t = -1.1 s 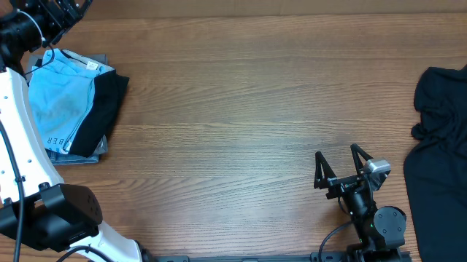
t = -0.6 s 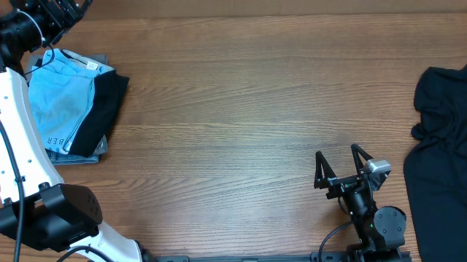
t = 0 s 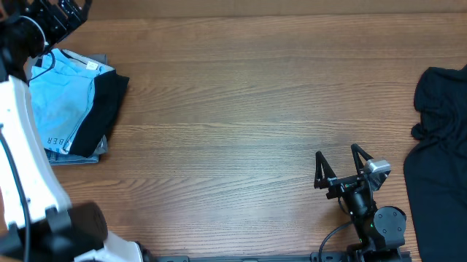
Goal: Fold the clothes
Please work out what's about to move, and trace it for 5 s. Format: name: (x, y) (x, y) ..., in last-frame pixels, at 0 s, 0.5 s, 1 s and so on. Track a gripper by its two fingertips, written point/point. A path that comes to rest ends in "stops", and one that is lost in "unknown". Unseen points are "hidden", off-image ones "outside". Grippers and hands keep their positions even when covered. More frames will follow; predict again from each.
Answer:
robot's left gripper: (60, 24)/outside (103, 21)/(152, 19) (102, 125)/(152, 133) (120, 159)/(161, 156) (136, 139)/(172, 141) (136, 146)/(171, 146) (138, 154)/(175, 156) (134, 152)/(174, 157) stops

